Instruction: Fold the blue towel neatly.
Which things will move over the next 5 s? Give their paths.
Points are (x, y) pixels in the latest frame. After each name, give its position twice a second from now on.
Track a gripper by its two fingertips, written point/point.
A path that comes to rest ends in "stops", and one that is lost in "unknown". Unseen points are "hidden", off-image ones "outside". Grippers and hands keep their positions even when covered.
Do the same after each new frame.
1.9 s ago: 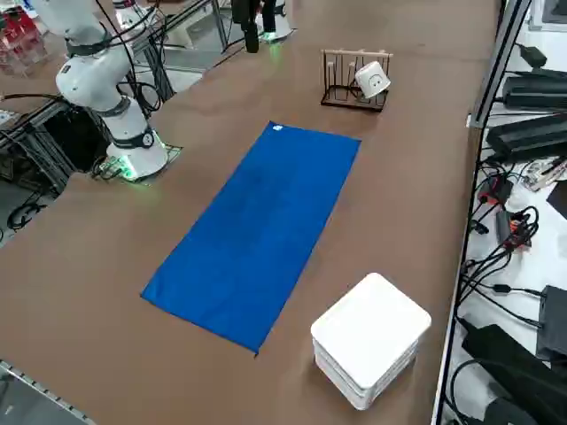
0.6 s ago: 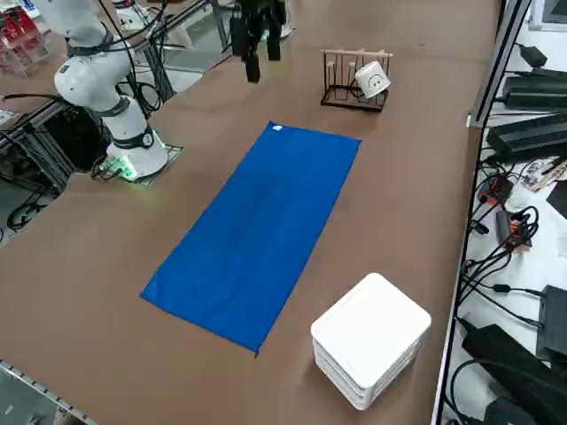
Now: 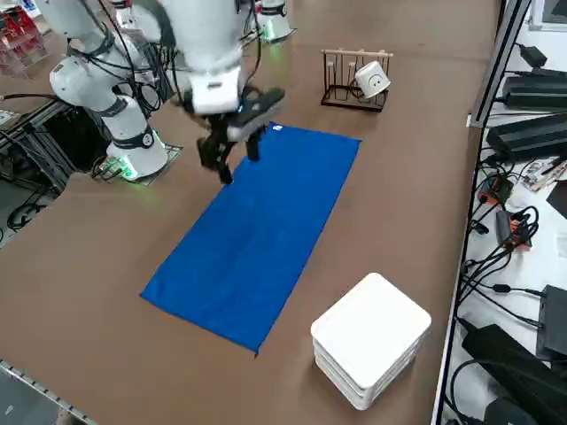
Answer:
gripper: (226, 183)/(255, 161) (186, 247)/(219, 229) (154, 271)/(185, 258) (144, 282)/(171, 272) (134, 291)/(162, 280) (133, 293)/(161, 283) (137, 294)/(165, 284) (139, 294)/(167, 284) (139, 294)/(167, 285) (141, 295)/(163, 287) (149, 294)/(165, 288)

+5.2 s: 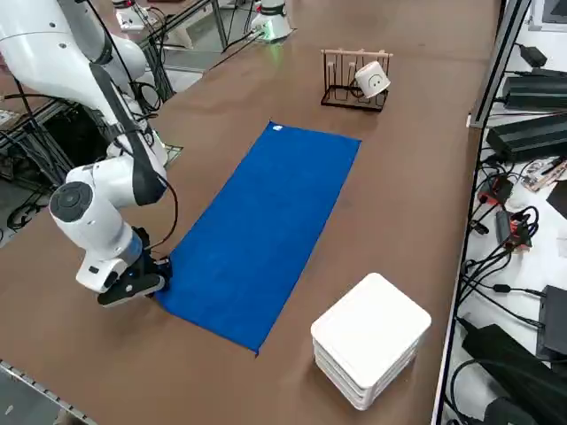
blue towel: (257, 235) (259, 234) (260, 233) (262, 233) (270, 222) (278, 211) (283, 197) (286, 188) (289, 182) (291, 177) (291, 175)
gripper: (153, 293)/(165, 289) (158, 289)/(159, 288) (159, 285)/(160, 285) (184, 275)/(184, 274) (209, 237)/(210, 237) (250, 199)/(250, 198) (269, 173)/(269, 172) (279, 152)/(279, 151) (281, 138)/(280, 137) (282, 127)/(281, 127) (278, 122)/(278, 121)

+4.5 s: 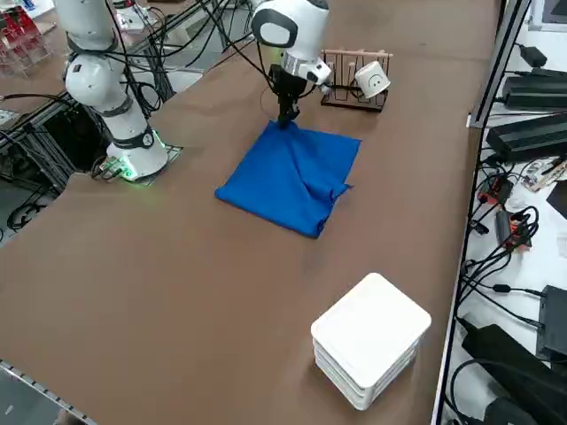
gripper: (282, 127)/(281, 127) (278, 122)/(278, 121) (276, 122)/(276, 122) (278, 121)/(277, 121) (279, 120)/(279, 120) (279, 121)/(279, 120) (277, 125)/(275, 118) (278, 119)/(275, 107) (279, 117)/(278, 105) (296, 108)/(298, 95) (311, 114)/(319, 101)

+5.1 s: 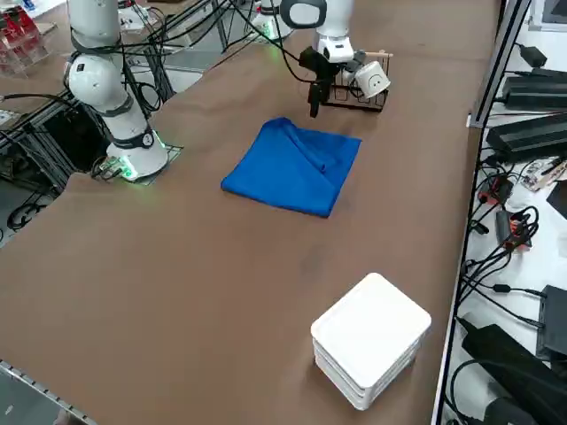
gripper: (314, 117)/(324, 104) (317, 137)/(334, 129) (326, 151)/(343, 143) (330, 161)/(346, 154) (330, 163)/(345, 157) (328, 165)/(343, 159) (328, 166)/(341, 160) (331, 165)/(340, 161) (335, 162)/(336, 162) (336, 160)/(336, 160) (342, 150)/(343, 149)

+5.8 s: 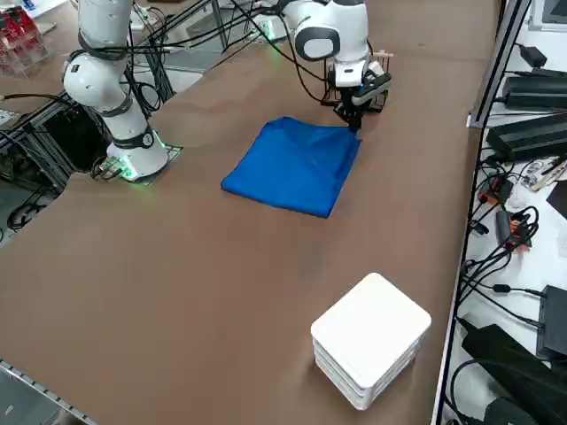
gripper: (355, 130)/(356, 130) (359, 126)/(359, 125) (361, 121)/(361, 120) (363, 120)/(364, 120) (362, 123)/(364, 121) (361, 121)/(376, 109) (359, 105)/(375, 92) (350, 92)/(361, 78) (334, 80)/(343, 62) (304, 65)/(319, 48) (277, 61)/(298, 42)

